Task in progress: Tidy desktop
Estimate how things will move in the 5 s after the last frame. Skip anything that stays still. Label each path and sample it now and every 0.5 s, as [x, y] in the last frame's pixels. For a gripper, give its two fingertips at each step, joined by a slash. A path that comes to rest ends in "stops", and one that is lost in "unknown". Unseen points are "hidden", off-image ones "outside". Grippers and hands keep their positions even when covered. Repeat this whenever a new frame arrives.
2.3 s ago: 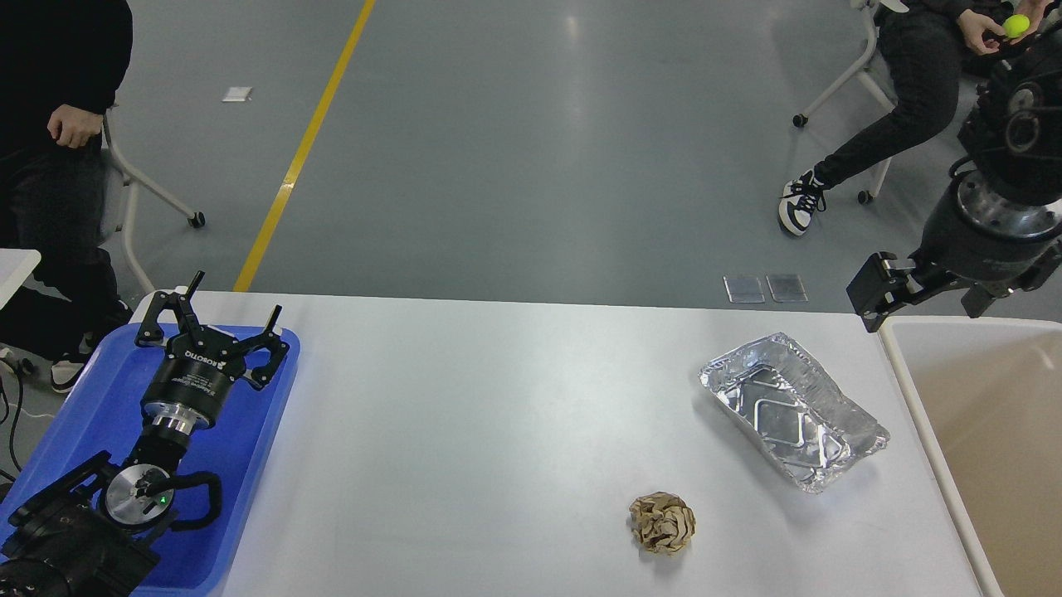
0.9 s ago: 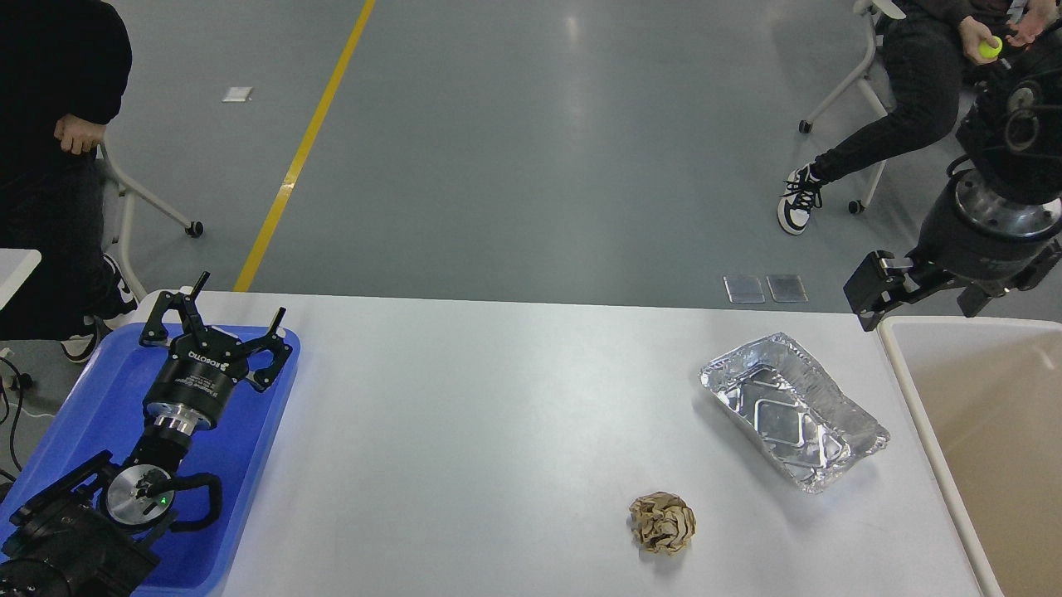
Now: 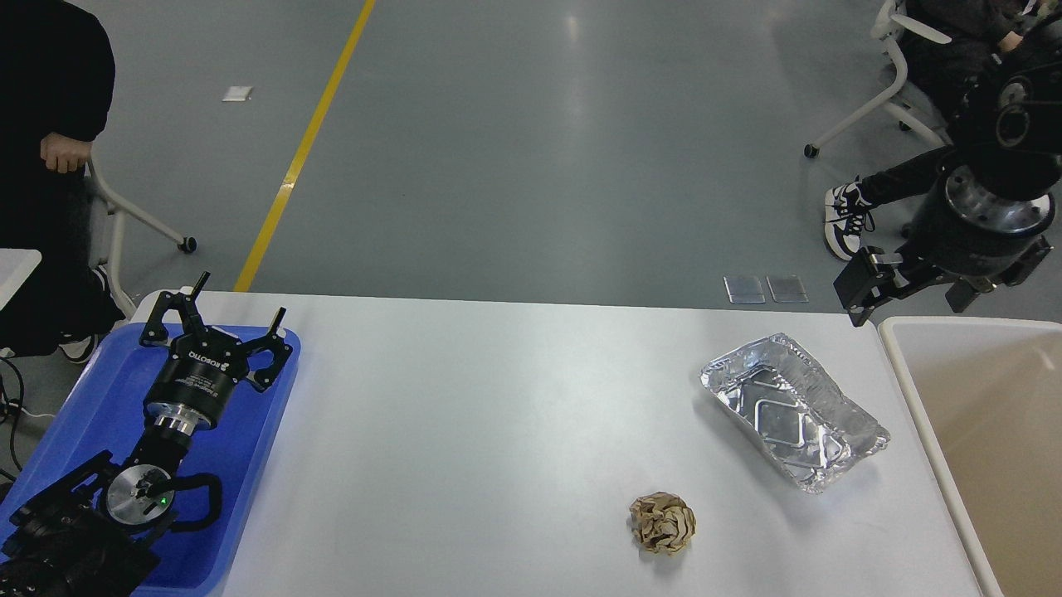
aluminum foil tray: [793, 411] [793, 411] [793, 411] [793, 411] [793, 411] [793, 411] [793, 411] [790, 416] [782, 424] [809, 394] [833, 360]
robot's right gripper: [840, 306]/[928, 298] [846, 309]/[930, 306] [863, 358]/[942, 365] [850, 403]/[925, 416] [846, 446]/[918, 467] [823, 414]/[882, 451] [828, 420]/[877, 455] [828, 462]/[828, 462] [828, 467]/[828, 467] [877, 415]/[877, 415] [918, 359]/[918, 359]

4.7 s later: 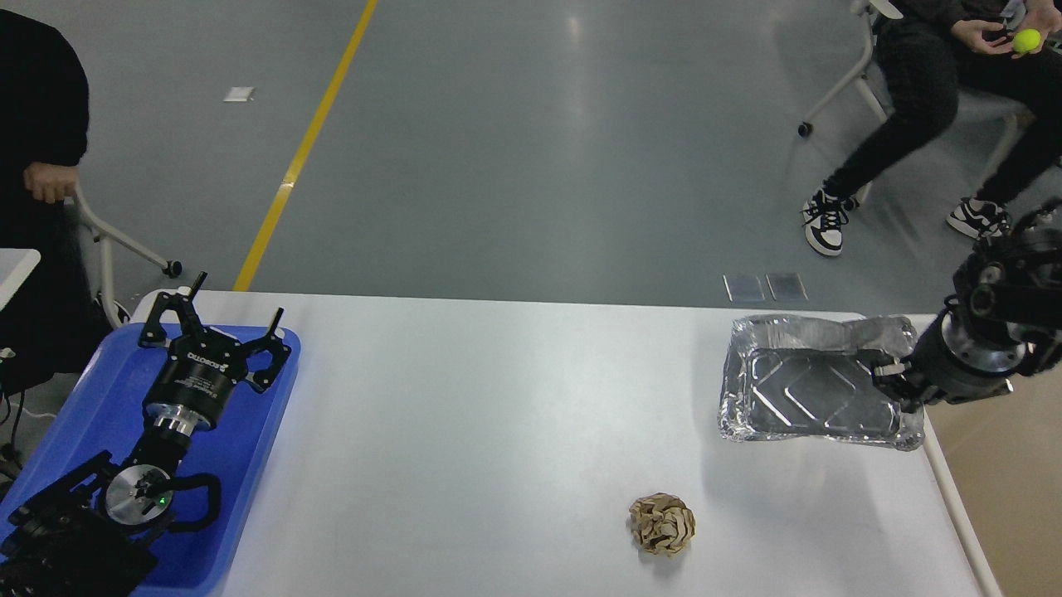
aluminum foil tray: [820, 381] [836, 342] [845, 298] [858, 261] [927, 283] [1002, 349] [1031, 405] [1028, 411] [1038, 422] [1042, 431] [1055, 442]
robot's right gripper: [895, 390]/[895, 390] [928, 334]/[928, 334] [937, 258]/[937, 258] [940, 251]/[940, 251] [1018, 286]/[1018, 286] outside outside outside outside outside outside

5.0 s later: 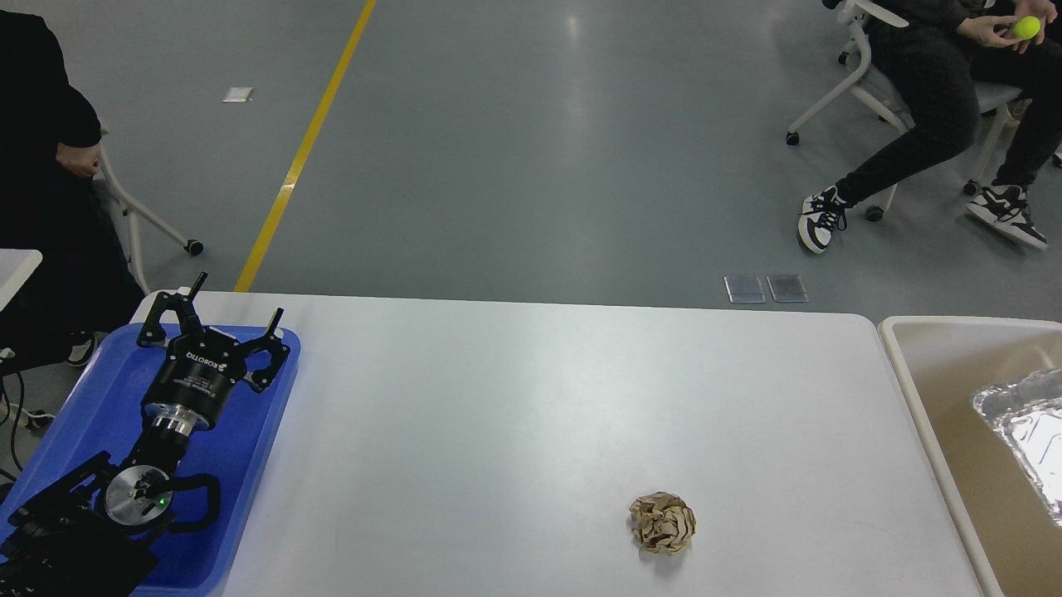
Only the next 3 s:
robot's right gripper: outside outside [1058, 389]/outside [991, 360]/outside [925, 357]/[1015, 373] [891, 290]/[986, 292] [875, 181]/[977, 178]

